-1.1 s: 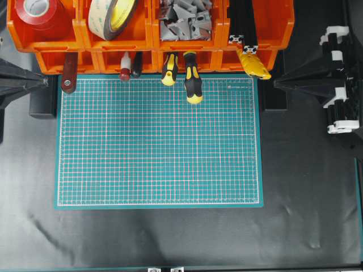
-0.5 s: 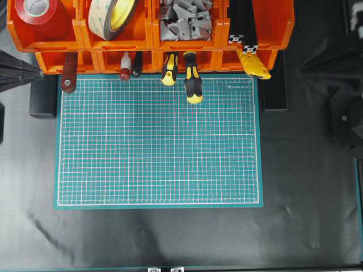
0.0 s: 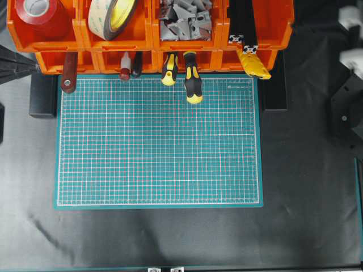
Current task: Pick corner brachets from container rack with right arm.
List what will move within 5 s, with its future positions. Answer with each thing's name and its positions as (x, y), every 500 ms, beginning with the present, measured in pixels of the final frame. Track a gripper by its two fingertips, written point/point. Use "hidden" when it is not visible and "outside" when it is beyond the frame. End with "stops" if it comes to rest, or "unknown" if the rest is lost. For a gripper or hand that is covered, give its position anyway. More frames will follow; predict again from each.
grey metal corner bracket: (183, 11) (183, 11) (183, 11) (182, 11) (181, 12) (180, 12) (177, 13) (181, 10) (195, 14) (218, 66) (221, 135)
grey metal corner bracket: (181, 28) (181, 28) (181, 28) (181, 28) (180, 28) (179, 28) (179, 26) (189, 16) (203, 20) (222, 77) (227, 146)
grey metal corner bracket: (200, 24) (200, 24) (200, 24) (200, 24) hidden hidden hidden hidden hidden (226, 88) (232, 158)
left gripper: (40, 66)/(40, 70) (40, 67)/(40, 70) (41, 68)/(41, 71) (41, 69)/(41, 72) (40, 69)/(40, 72) (40, 69)/(40, 72) (40, 69)/(40, 72) (40, 70)/(40, 73) (38, 69)/(38, 73) (32, 70)/(32, 73) (26, 71)/(26, 74)
right gripper: (291, 23)/(291, 27) (254, 22)/(255, 26) (217, 21)/(218, 25) (186, 19)/(188, 24) (180, 13)/(182, 22) (173, 8)/(177, 21) (173, 9)/(180, 21) (180, 7)/(187, 17) (194, 12)/(201, 23) (219, 67)/(226, 86) (223, 136)/(232, 157)

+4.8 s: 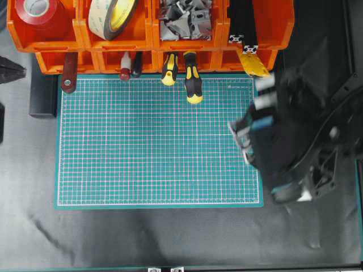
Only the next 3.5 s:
grey metal corner bracket: (237, 130) (191, 145) (160, 152) (155, 153) (154, 150) stops
grey metal corner bracket: (243, 142) (197, 155) (167, 162) (162, 162) stops
grey metal corner bracket: (248, 155) (202, 164) (170, 168) (165, 168) (164, 168) hidden (164, 168) (164, 168)
left gripper: (26, 70)/(26, 74) (26, 72)/(26, 75) (26, 73)/(26, 76) (26, 73)/(26, 76) (27, 73)/(27, 76) (27, 73)/(27, 76) (26, 73)/(26, 76) (9, 76)/(9, 79)
right gripper: (239, 130)/(248, 154) (194, 145)/(202, 163) (165, 153)/(172, 168) (160, 152)/(167, 168) (160, 145)/(168, 176) (163, 138)/(171, 181) (193, 134)/(200, 171) (250, 113)/(257, 151)

